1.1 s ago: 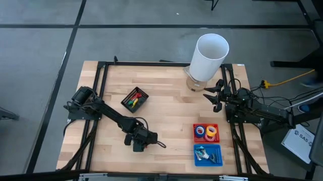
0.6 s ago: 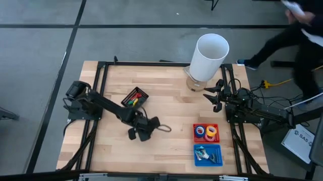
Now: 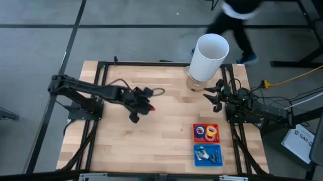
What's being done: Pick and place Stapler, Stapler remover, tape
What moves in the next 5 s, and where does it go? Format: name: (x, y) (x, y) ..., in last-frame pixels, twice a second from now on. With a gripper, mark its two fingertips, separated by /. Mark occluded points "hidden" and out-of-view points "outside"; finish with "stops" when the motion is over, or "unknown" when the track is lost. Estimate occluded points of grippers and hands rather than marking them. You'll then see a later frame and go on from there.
red stapler remover: (150, 107) (144, 100) (138, 94) (137, 94) (136, 96) stops
robot's left gripper: (153, 108)/(153, 109) (147, 94)/(146, 96) (141, 93)/(141, 94) (138, 89)/(139, 91) (137, 89)/(139, 93) (138, 90)/(140, 95) (132, 90)/(134, 95) (128, 94)/(129, 100) (128, 98)/(128, 105) stops

